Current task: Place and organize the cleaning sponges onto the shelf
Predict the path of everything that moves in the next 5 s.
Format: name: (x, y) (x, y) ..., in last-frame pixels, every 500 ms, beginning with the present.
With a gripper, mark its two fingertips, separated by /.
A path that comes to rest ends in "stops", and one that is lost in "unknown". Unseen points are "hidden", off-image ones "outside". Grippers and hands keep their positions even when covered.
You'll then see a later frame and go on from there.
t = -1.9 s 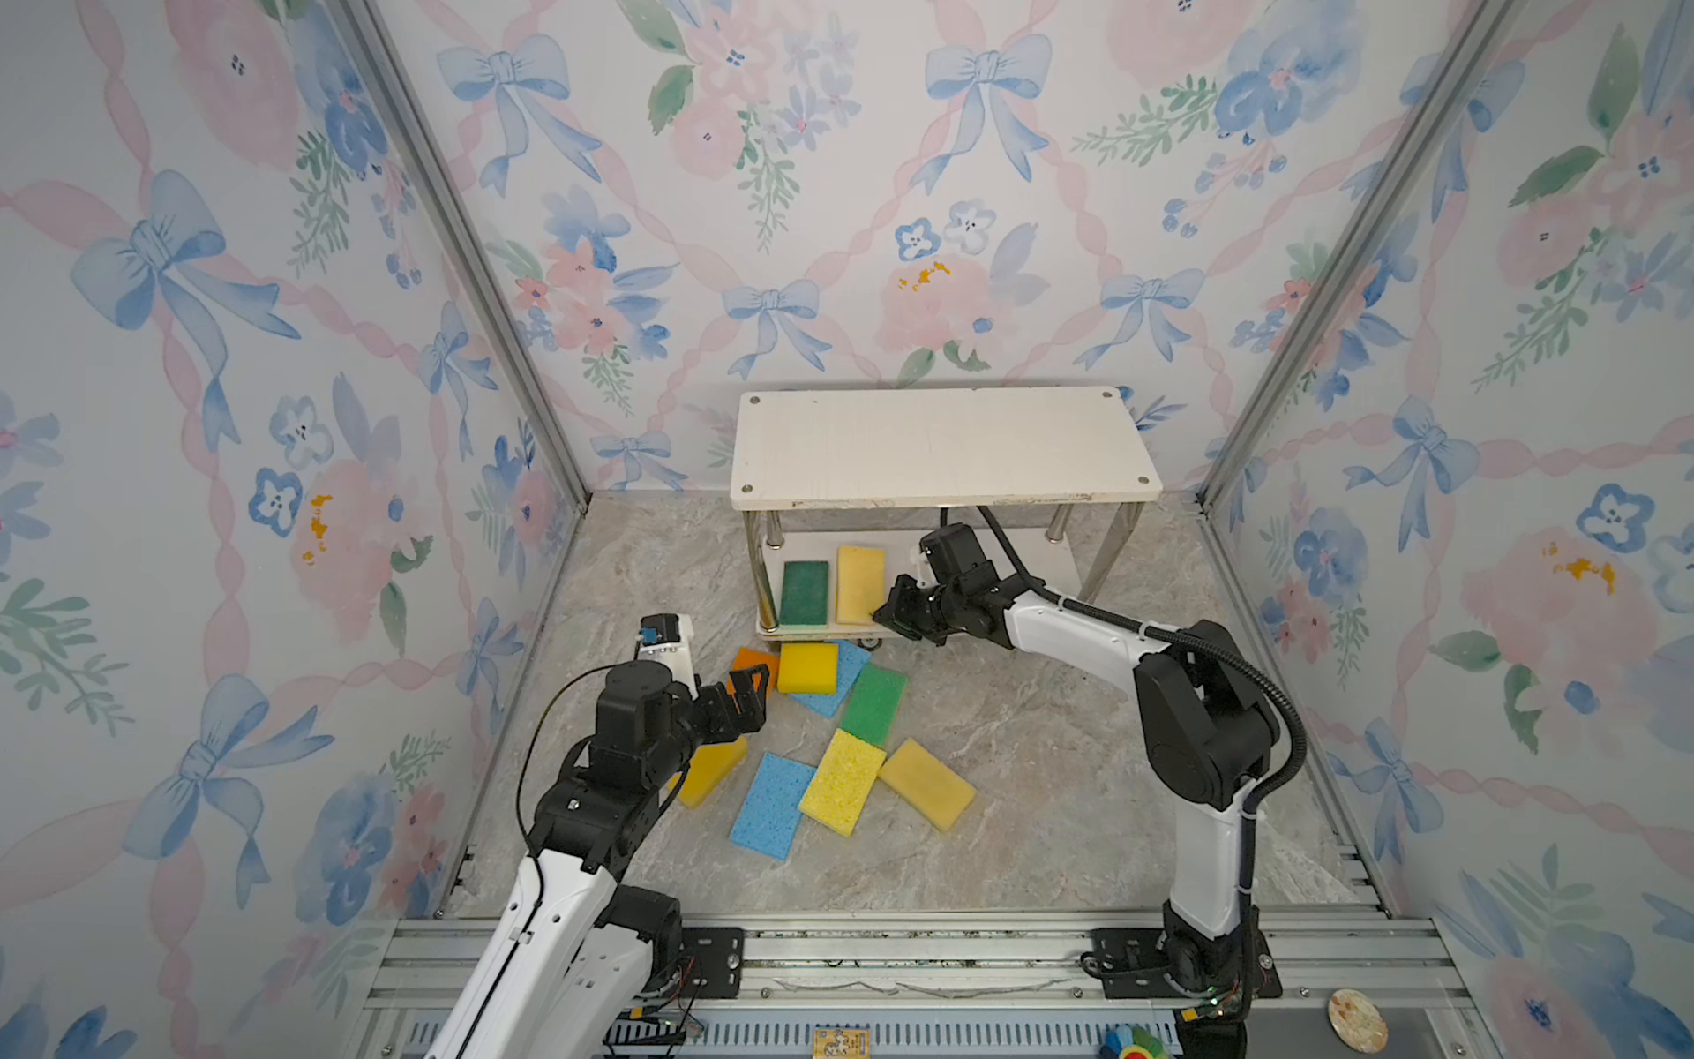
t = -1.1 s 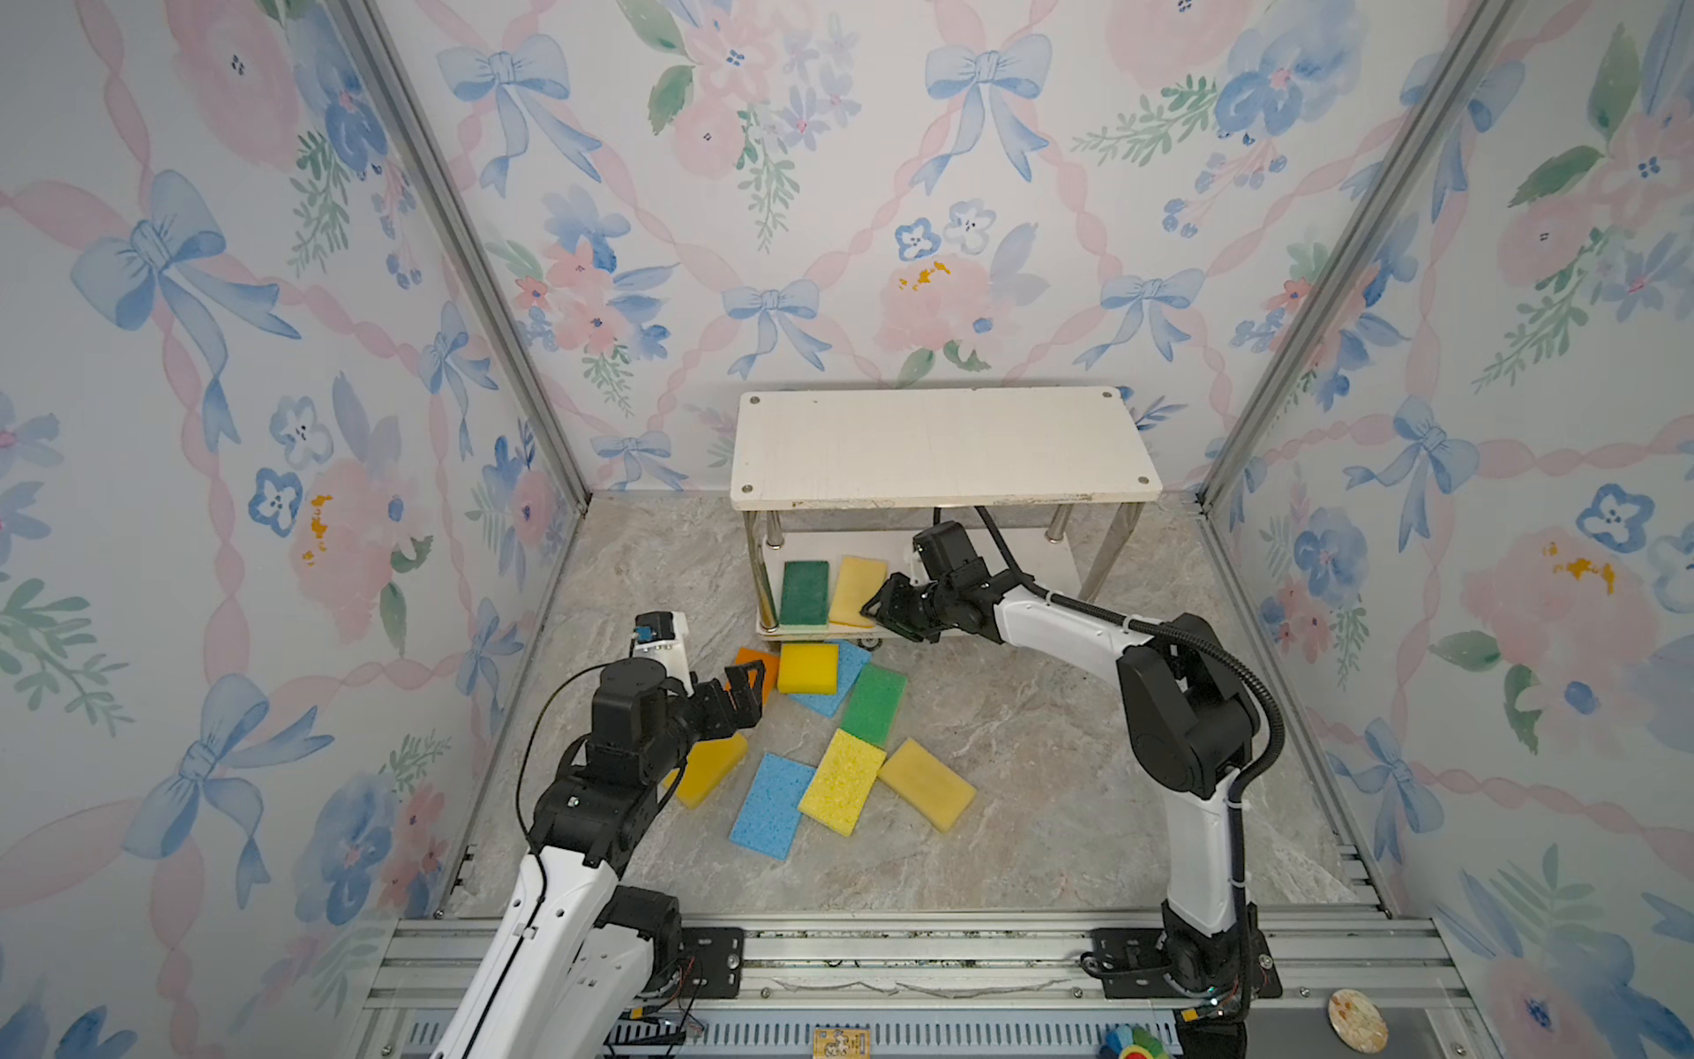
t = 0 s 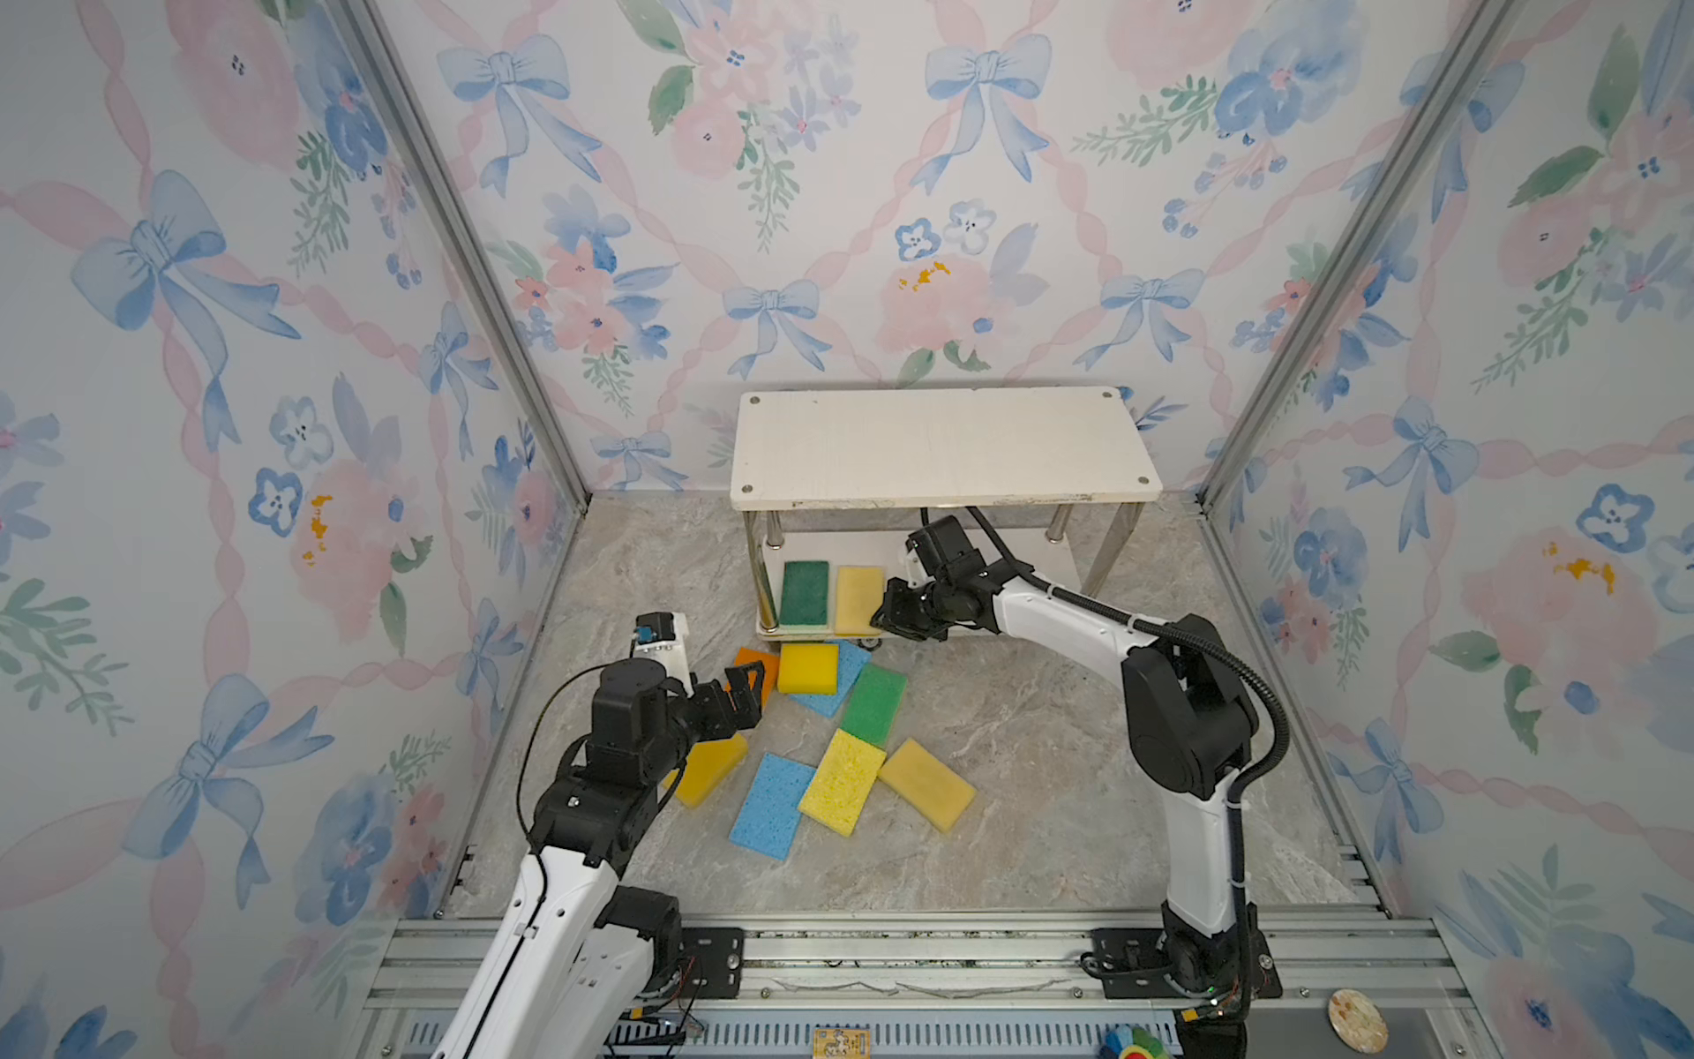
tan-yellow sponge: (926, 784) (926, 784) (926, 784) (926, 784) (926, 784) (926, 784) (926, 784) (926, 783) (934, 770) (949, 747) (936, 715)
robot's left gripper: (696, 677)/(761, 667) (696, 677)/(761, 667) (696, 678)/(761, 667) (696, 678)/(761, 668) (704, 679)/(768, 670) (760, 697)/(819, 701) (767, 698)/(825, 704) (767, 698)/(825, 704) (766, 698)/(825, 704) (791, 735)/(832, 721) (846, 728)/(881, 715)
robot's right gripper: (870, 622)/(879, 625) (862, 625)/(880, 630) (856, 613)/(874, 619) (860, 616)/(888, 625) (895, 673)/(929, 675) (915, 799)/(968, 767) (918, 822)/(967, 777) (922, 822)/(971, 776) (934, 818)/(964, 792) (949, 786)/(984, 768) (926, 757)/(962, 746)

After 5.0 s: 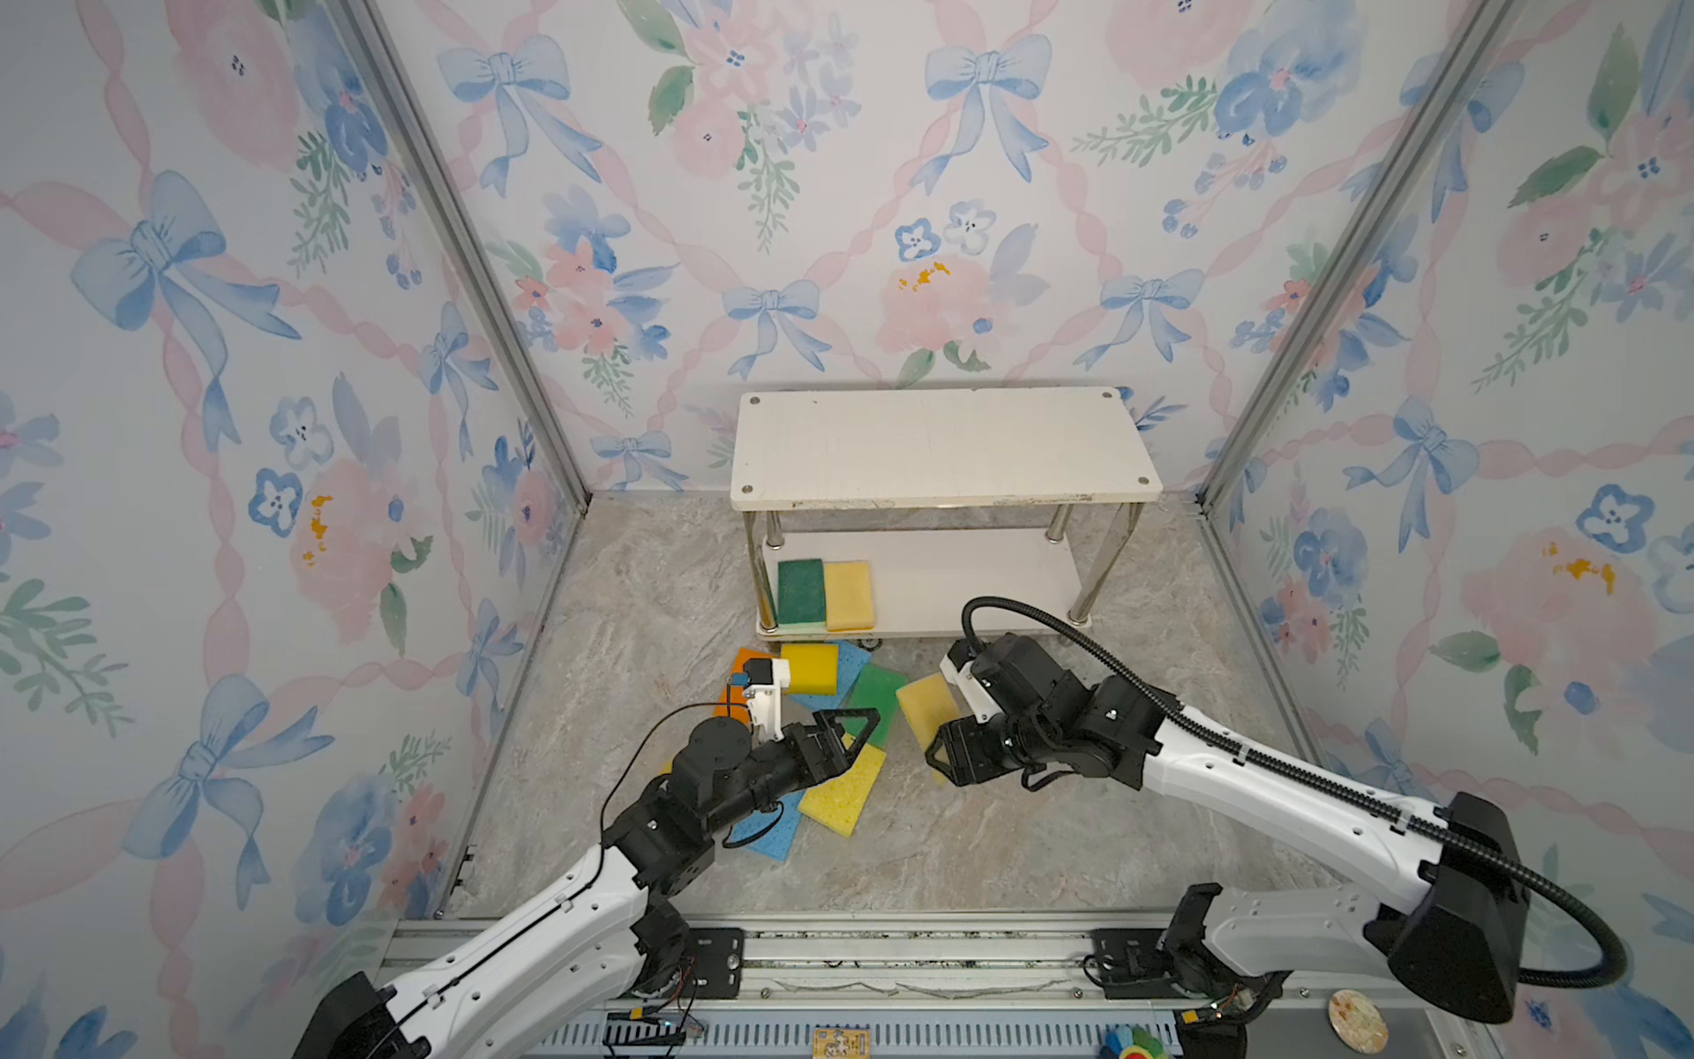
tan-yellow sponge: (937, 715) (923, 712) (917, 712) (897, 712) (882, 722) (881, 724) (877, 716) (879, 713) (906, 668) (907, 631) (899, 604)
robot's left gripper: (842, 728)/(876, 714) (885, 710)/(917, 702) (900, 706)/(903, 705) (876, 683)/(878, 683) (871, 700)/(872, 700) (864, 697)/(865, 697) (858, 691)/(859, 691) (852, 689)/(863, 688) (778, 628)/(821, 629) (721, 646)/(785, 647) (719, 676)/(782, 675)
robot's right gripper: (928, 758)/(964, 747) (908, 763)/(943, 748) (906, 766)/(943, 750) (910, 748)/(963, 730) (907, 741)/(932, 738) (900, 751)/(915, 751) (899, 754)/(906, 754) (902, 750)/(904, 750) (932, 705)/(935, 707) (931, 649)/(935, 650) (914, 633)/(917, 634)

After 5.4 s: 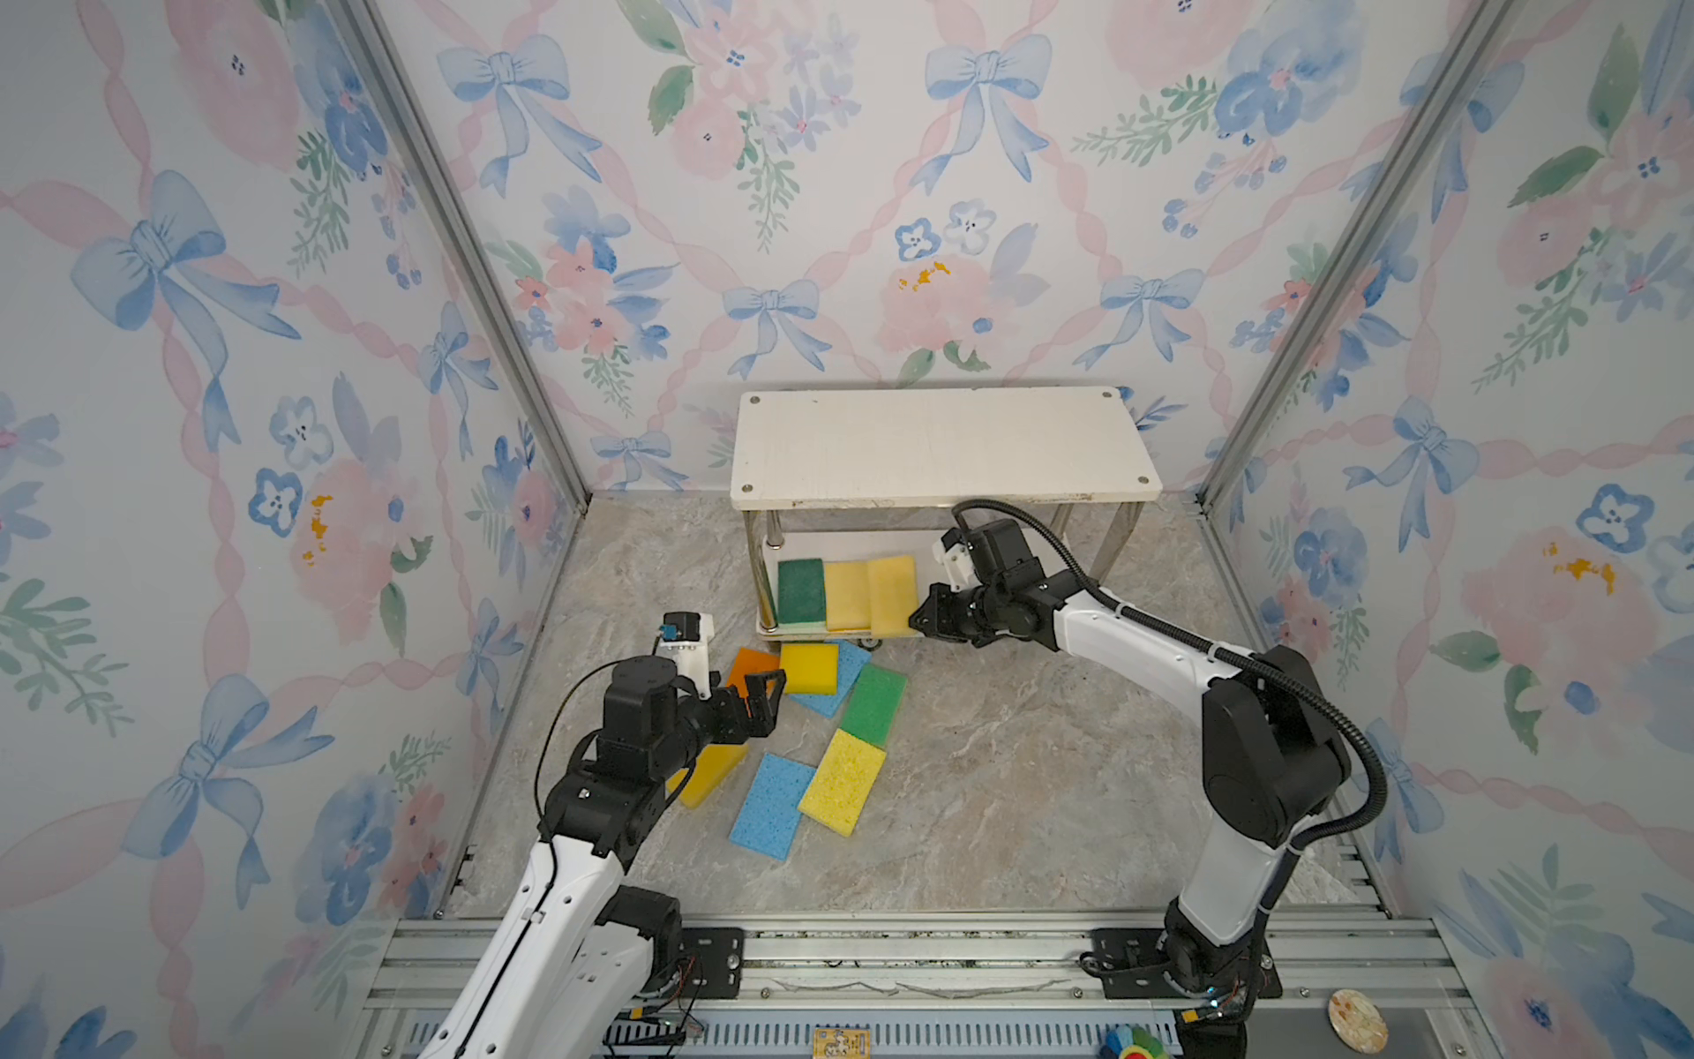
robot's left gripper: (720, 676)/(783, 675) (720, 676)/(783, 675) (719, 675)/(782, 675) (719, 675)/(782, 675) (720, 676)/(783, 675) (719, 676)/(782, 675) (720, 676)/(783, 675) (730, 680)/(793, 681) (775, 702)/(835, 712) (810, 741)/(868, 758) (787, 723)/(848, 736)
robot's right gripper: (911, 621)/(914, 622) (918, 616)/(921, 617) (912, 614)/(923, 617) (903, 607)/(930, 614) (895, 589)/(920, 602) (893, 577)/(915, 593) (914, 599)/(943, 614) (928, 649)/(963, 655) (923, 729)/(964, 727) (883, 798)/(920, 801) (850, 813)/(873, 819)

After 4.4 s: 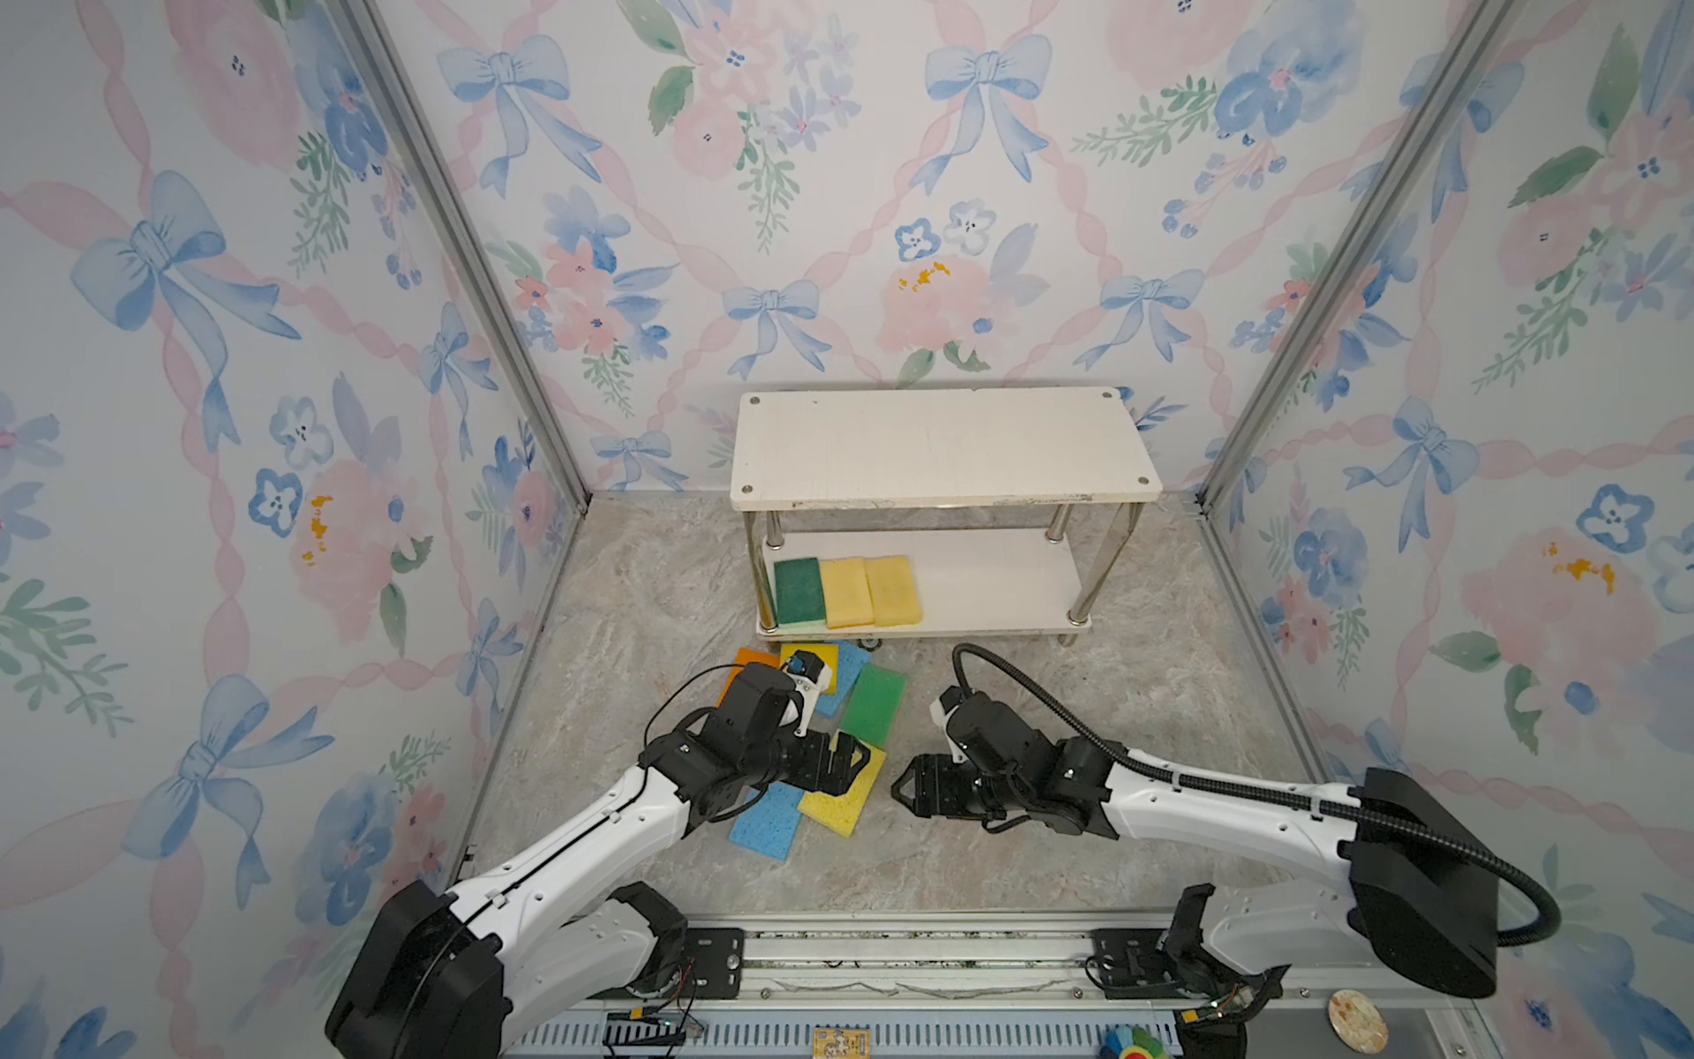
bright yellow porous sponge: (842, 781) (842, 783) (842, 786) (867, 757) (895, 704) (886, 717) (863, 703) (840, 690) stops
robot's left gripper: (810, 738)/(868, 756) (790, 725)/(851, 739) (784, 725)/(846, 737) (802, 714)/(854, 712) (844, 695)/(868, 683) (871, 687)/(875, 684) (838, 674)/(839, 673) (804, 670)/(805, 668) stops
robot's right gripper: (892, 793)/(931, 796) (853, 816)/(878, 822) (855, 805)/(861, 807) (898, 777)/(899, 777) (923, 723)/(924, 723) (925, 735)/(925, 735) (933, 716)/(973, 711) (898, 733)/(936, 736) (878, 721)/(908, 723) stops

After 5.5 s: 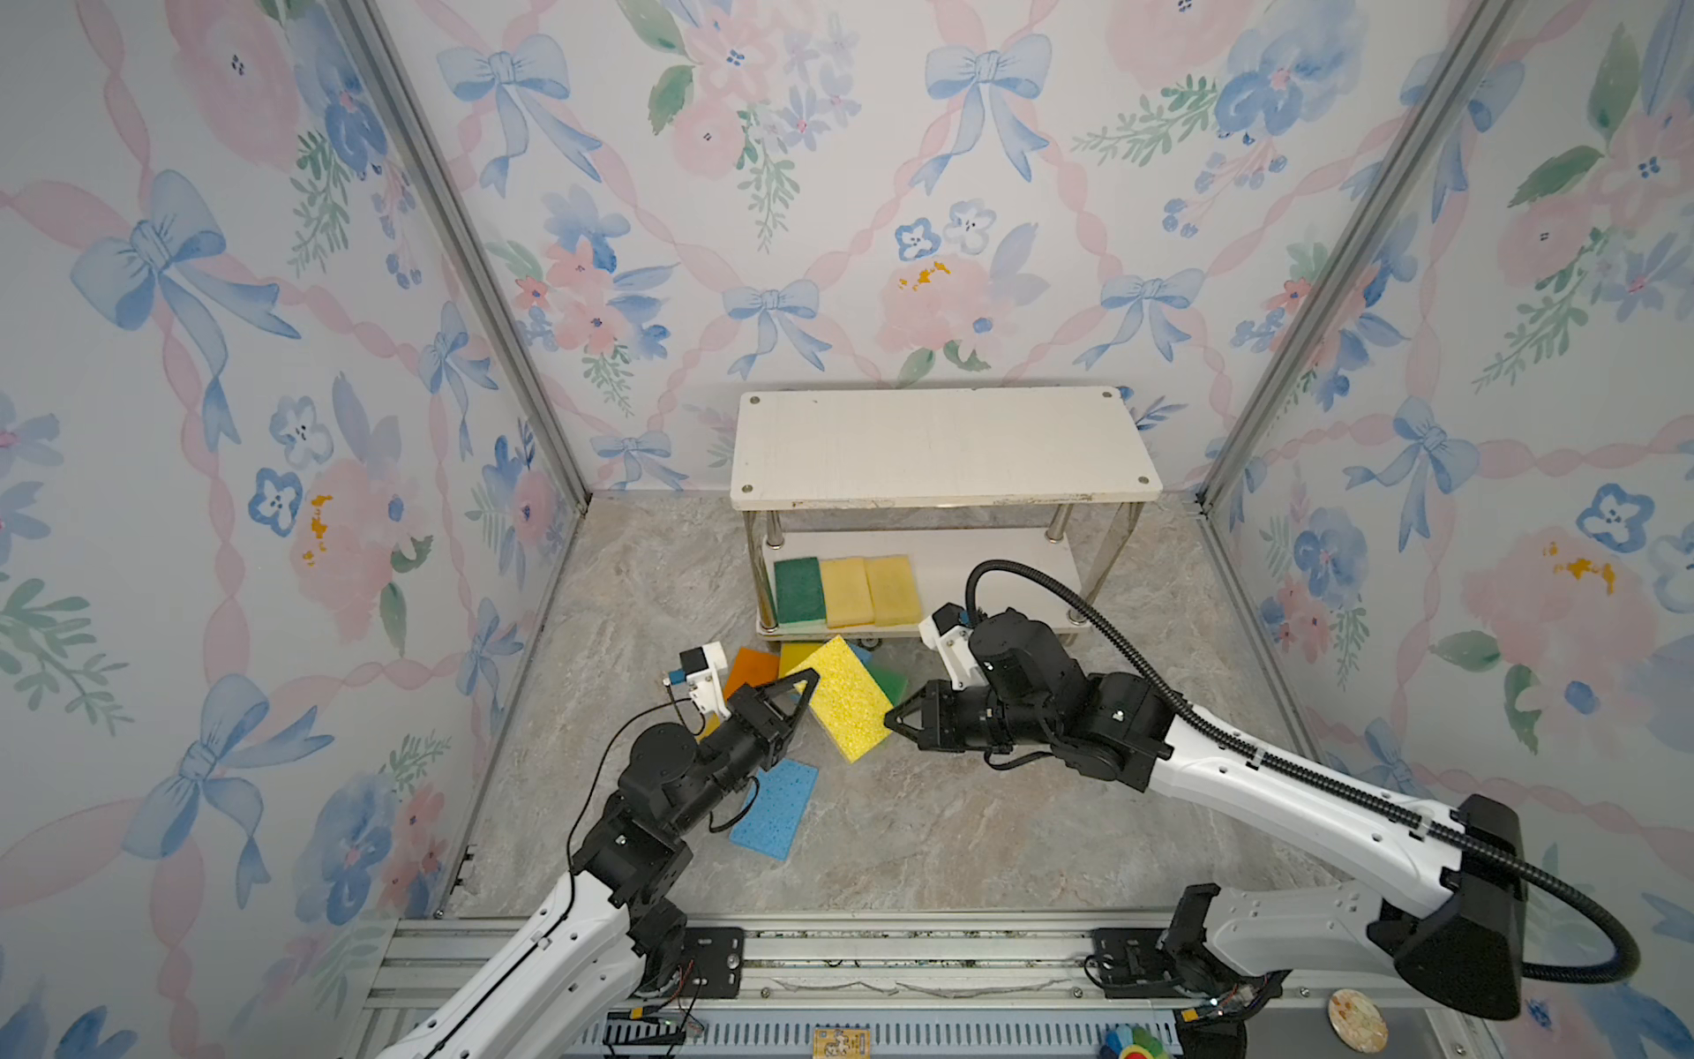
bright yellow porous sponge: (844, 699) (849, 699) (890, 671) (965, 605) (961, 577) (952, 569) (948, 583) stops
robot's left gripper: (815, 677)/(815, 675) (814, 685)/(821, 664) (809, 688)/(824, 657) (795, 689)/(817, 661) (782, 695)/(804, 666) (780, 696)/(801, 666) (780, 698)/(800, 668) (778, 702)/(799, 672) (775, 706)/(797, 676) stops
robot's right gripper: (887, 722)/(889, 722) (888, 722)/(889, 722) (931, 701)/(932, 702) (995, 634)/(996, 635) (984, 599)/(985, 600) (972, 595)/(973, 596) (954, 595)/(980, 611) (959, 616)/(986, 641) (944, 611)/(963, 637) stops

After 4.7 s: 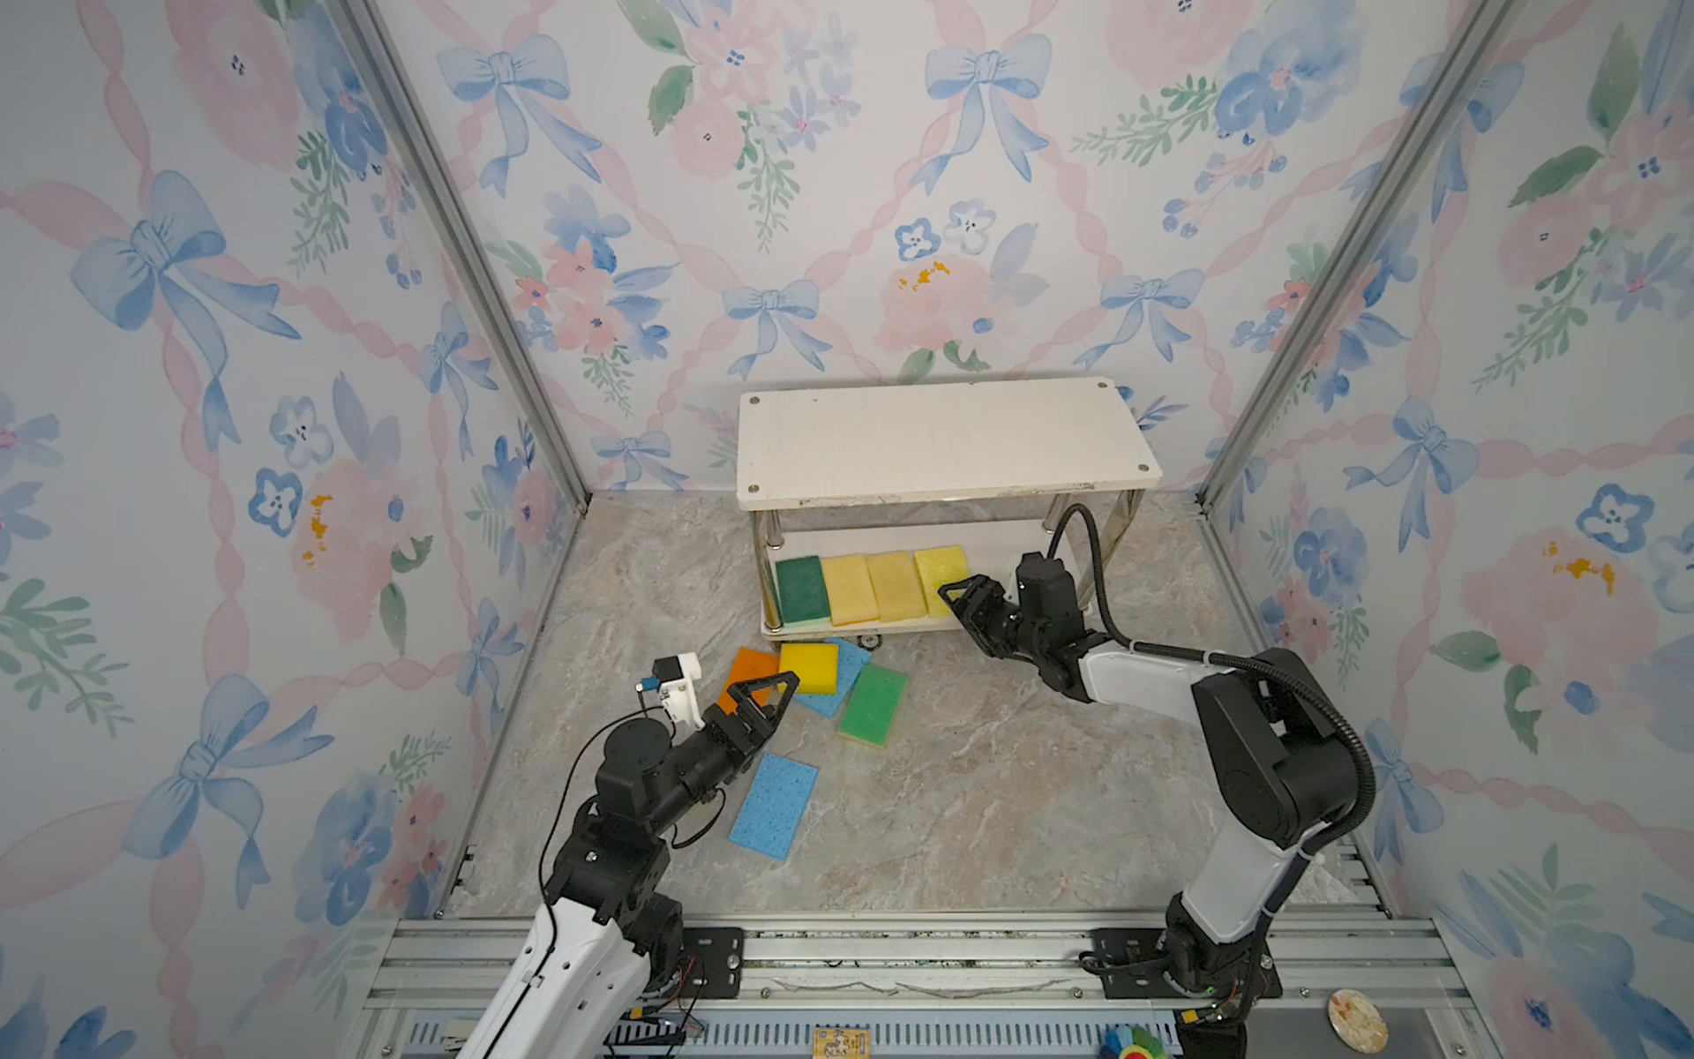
light green sponge: (871, 702) (871, 702) (871, 702) (871, 702) (873, 702) (893, 700) (926, 696) (937, 717) (937, 715) (897, 683) (921, 687)
robot's left gripper: (773, 710)/(794, 678) (779, 724)/(810, 693) (805, 742)/(855, 725) (817, 724)/(869, 714) (800, 717)/(848, 705) (804, 722)/(849, 710) (868, 725)/(904, 721) (909, 707)/(926, 705) (919, 697)/(920, 697) (879, 675)/(880, 674) (902, 673)/(902, 671)
robot's right gripper: (941, 589)/(960, 614) (938, 618)/(962, 641) (918, 695)/(949, 710) (905, 725)/(933, 737) (875, 728)/(895, 736) (896, 732)/(898, 733) (950, 721)/(952, 721) (968, 740)/(969, 740) (967, 741)/(983, 735) (987, 717)/(1024, 730) (968, 702)/(997, 714)

